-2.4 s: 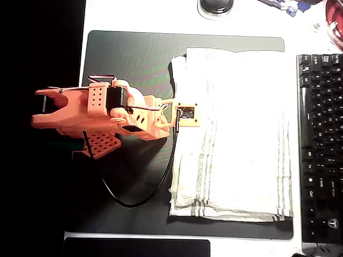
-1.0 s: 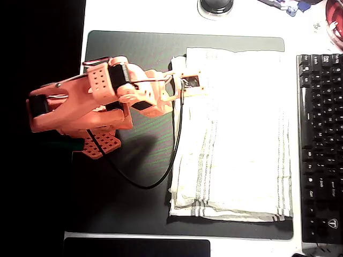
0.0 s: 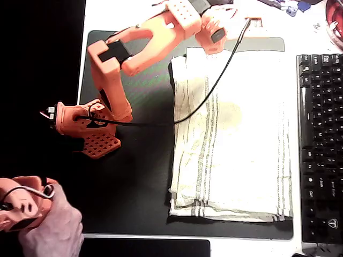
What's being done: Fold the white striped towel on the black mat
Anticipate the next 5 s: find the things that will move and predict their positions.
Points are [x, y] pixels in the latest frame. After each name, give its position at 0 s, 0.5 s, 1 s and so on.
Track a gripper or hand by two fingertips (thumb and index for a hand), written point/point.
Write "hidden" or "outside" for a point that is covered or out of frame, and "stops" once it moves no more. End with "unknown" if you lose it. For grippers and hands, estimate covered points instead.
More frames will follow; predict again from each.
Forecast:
orange robot gripper: [215, 58]/[211, 45] [219, 61]/[215, 46] [223, 63]/[218, 46] [226, 64]/[222, 48] [228, 56]/[225, 48] [226, 56]/[223, 48] [221, 65]/[217, 51] [224, 68]/[220, 52] [227, 72]/[222, 54] [230, 74]/[227, 65] [230, 69]/[228, 62]
operator's hand: [26, 225]/[49, 185] [39, 223]/[62, 187] [52, 220]/[75, 189] [59, 218]/[82, 187] [40, 230]/[65, 189] [31, 239]/[57, 200] [40, 234]/[63, 202] [51, 231]/[75, 199] [63, 227]/[86, 196] [68, 250]/[88, 225] [59, 245]/[80, 214]

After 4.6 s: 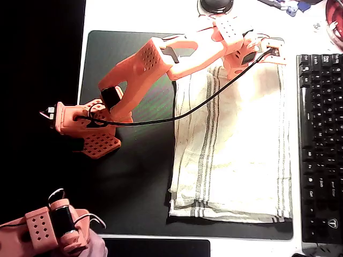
white striped towel: [232, 137] [232, 133] [232, 131] [233, 141] [234, 164] [234, 177] [233, 180] stops
orange robot gripper: [230, 75]/[228, 67] [230, 67]/[227, 61] [231, 64]/[229, 59] [237, 93]/[236, 87] [237, 142]/[237, 136] [224, 194]/[227, 189] [221, 202]/[226, 190] [223, 165]/[228, 152] [200, 150]/[203, 140] [177, 135]/[178, 128] [169, 130]/[168, 125]
operator's hand: [69, 254]/[88, 230] [57, 243]/[78, 210] [45, 248]/[67, 217] outside outside outside outside outside outside outside outside

